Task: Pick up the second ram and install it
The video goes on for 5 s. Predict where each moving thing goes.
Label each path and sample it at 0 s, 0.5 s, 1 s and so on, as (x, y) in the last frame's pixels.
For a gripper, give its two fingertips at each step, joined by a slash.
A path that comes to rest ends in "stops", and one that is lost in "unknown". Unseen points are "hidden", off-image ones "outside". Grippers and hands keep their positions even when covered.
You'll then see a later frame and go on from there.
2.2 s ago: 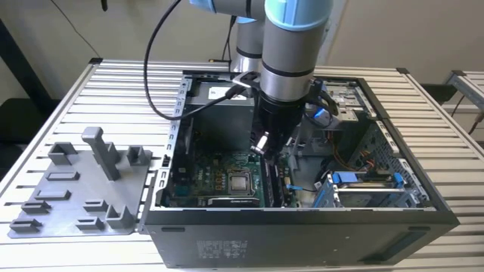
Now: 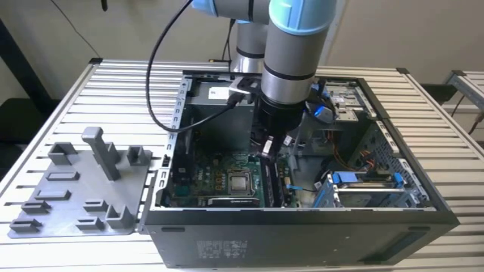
gripper: (270, 163)/(270, 163) (270, 163)/(270, 163) (270, 163)/(270, 163) (270, 163)/(270, 163) (271, 163)/(271, 164) (271, 164)/(271, 164) (271, 164)/(271, 165) (271, 165)/(271, 165) (271, 168)/(271, 169) (270, 171)/(270, 171) (270, 173)/(270, 174)

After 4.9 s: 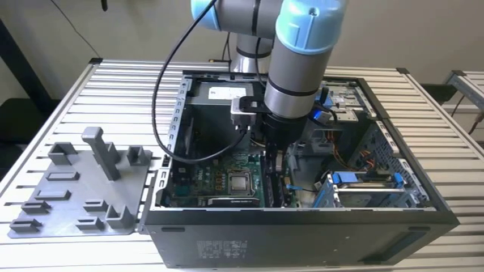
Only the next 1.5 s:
gripper: (270, 173)/(270, 173) (270, 173)/(270, 173) (271, 167)/(271, 167) (273, 160)/(273, 160)

